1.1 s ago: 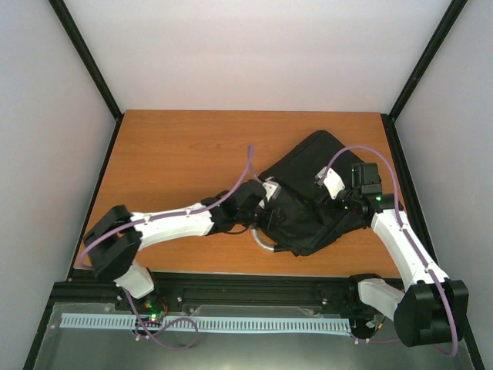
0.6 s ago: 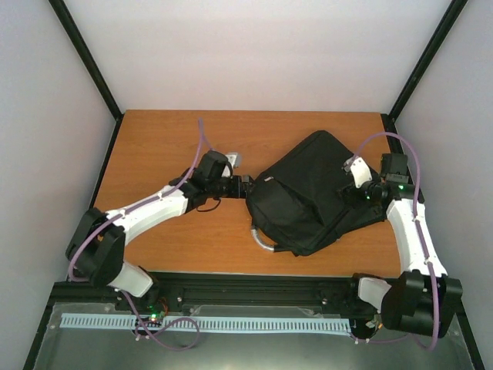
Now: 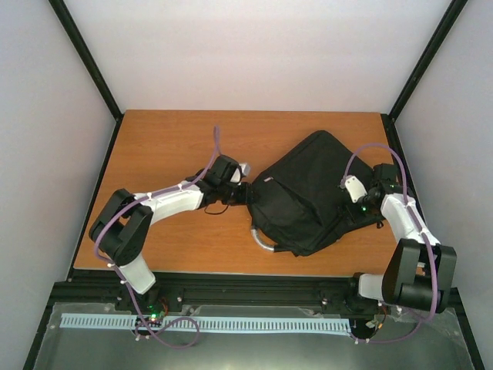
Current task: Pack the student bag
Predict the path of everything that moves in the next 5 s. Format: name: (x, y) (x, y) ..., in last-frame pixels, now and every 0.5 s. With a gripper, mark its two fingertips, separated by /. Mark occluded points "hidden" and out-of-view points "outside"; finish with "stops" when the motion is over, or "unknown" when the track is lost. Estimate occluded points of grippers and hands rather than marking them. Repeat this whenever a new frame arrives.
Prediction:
black backpack: (312, 194) (303, 193) (280, 189) stops
robot's left gripper: (252, 198)/(259, 198) (249, 208)/(249, 208) (246, 237)/(255, 237) (219, 221)/(236, 219) (227, 205)/(240, 200) (240, 205)/(248, 200) (246, 198)/(247, 197) (250, 195)/(251, 195) (255, 193)/(255, 193) stops
robot's right gripper: (339, 215)/(355, 206) (330, 207)/(344, 197) (313, 179)/(326, 169) (307, 163)/(320, 150) (286, 188)/(293, 180) (283, 198)/(290, 190) (283, 197)/(290, 189) (277, 188)/(285, 176) (260, 210)/(265, 194) (257, 207)/(261, 194) (261, 199)/(262, 195)

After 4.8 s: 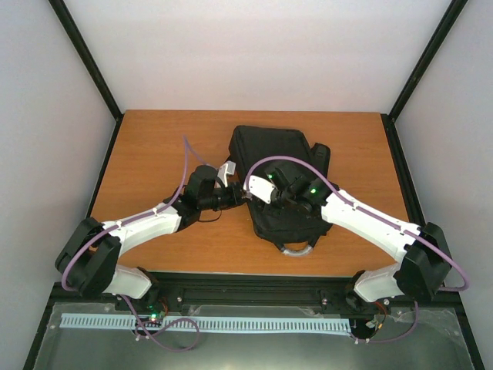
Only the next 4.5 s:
robot's left gripper: (255, 193)/(255, 193) (254, 193)/(255, 193) (253, 196)/(254, 196) (250, 200)/(251, 200) (249, 201)/(250, 201) (249, 202)/(250, 202) (249, 203)/(249, 203) (248, 204)/(249, 204) (235, 200)/(250, 199) (197, 163)/(228, 167)
robot's right gripper: (259, 202)/(262, 194) (262, 196)/(262, 196) (267, 199)/(267, 199) (282, 199)/(282, 199) (301, 199)/(301, 199) (316, 198)/(317, 198) (325, 198)/(326, 197) (328, 198)/(328, 198) (328, 189)/(339, 185) (340, 145)/(370, 137)

